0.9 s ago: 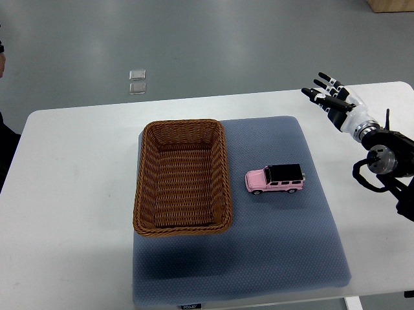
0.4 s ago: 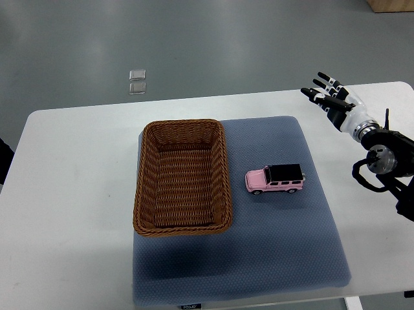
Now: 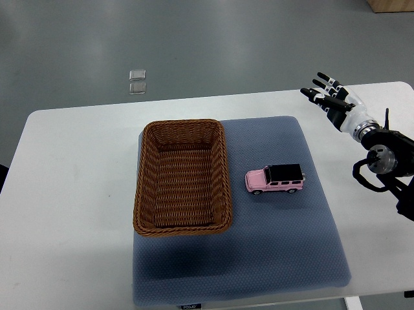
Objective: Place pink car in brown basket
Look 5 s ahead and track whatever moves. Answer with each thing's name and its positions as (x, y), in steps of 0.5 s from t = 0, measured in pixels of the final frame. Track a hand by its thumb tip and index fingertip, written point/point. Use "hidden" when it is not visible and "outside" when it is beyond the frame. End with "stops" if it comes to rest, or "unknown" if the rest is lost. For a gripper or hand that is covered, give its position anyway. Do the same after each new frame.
pink toy car: (275, 179) (275, 179) (275, 179) (275, 179) (275, 179) (275, 179) (275, 179) (275, 179) (274, 179) (275, 160) (220, 155)
five-fingered robot hand: (301, 90)/(318, 74) (302, 90)/(319, 73) (301, 88)/(317, 71) (297, 98)/(305, 76) (296, 134)/(283, 106) (296, 171)/(261, 135) (296, 187)/(266, 151) (294, 190)/(265, 156) (294, 188)/(268, 163) (291, 169)/(272, 145) (238, 161)/(216, 138)

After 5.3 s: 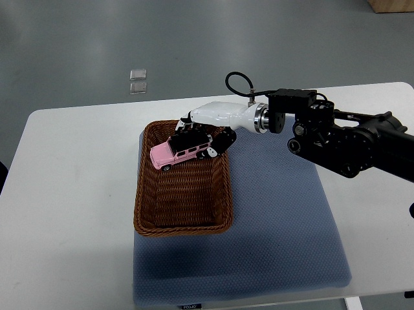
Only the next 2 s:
pink toy car: (181, 150) (183, 159) (187, 159) stops
five-fingered robot hand: (201, 155)/(177, 132) (203, 161)/(173, 134) (211, 134)/(187, 92) (246, 104)/(244, 67) (291, 90)/(310, 72)

